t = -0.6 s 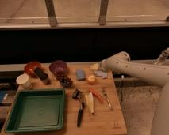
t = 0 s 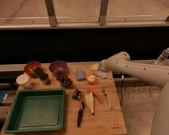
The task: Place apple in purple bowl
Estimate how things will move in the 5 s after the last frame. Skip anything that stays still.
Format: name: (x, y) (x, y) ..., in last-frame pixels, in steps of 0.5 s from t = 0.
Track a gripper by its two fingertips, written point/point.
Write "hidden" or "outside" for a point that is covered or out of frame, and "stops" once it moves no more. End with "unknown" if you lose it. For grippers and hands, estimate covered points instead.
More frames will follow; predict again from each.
apple: (92, 80) (92, 80) (92, 80) (92, 80) (92, 80) (92, 80) (92, 80) (92, 80) (92, 80) (92, 79) (92, 76)
robot's right gripper: (90, 69)/(105, 70) (90, 69)/(105, 70) (90, 69)/(105, 70) (90, 69)/(105, 70) (89, 72)/(104, 72) (85, 77)/(99, 76) (82, 80)/(97, 79) (82, 79)/(96, 77) (83, 80)/(94, 79) (90, 80)/(92, 80) (93, 75)/(94, 75)

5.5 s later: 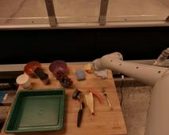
apple: (90, 69) (81, 66) (73, 62) (66, 59) (65, 60) (63, 64) (60, 65) stops
robot's right gripper: (89, 68)/(90, 68) (78, 61)/(79, 61) (65, 59)/(66, 58) (64, 58)/(65, 58) (64, 59)/(65, 58) (62, 62)/(63, 62) (58, 65)/(59, 64) (58, 65)/(59, 64) (58, 65)/(59, 65) (56, 66)/(60, 64) (53, 67)/(64, 63)

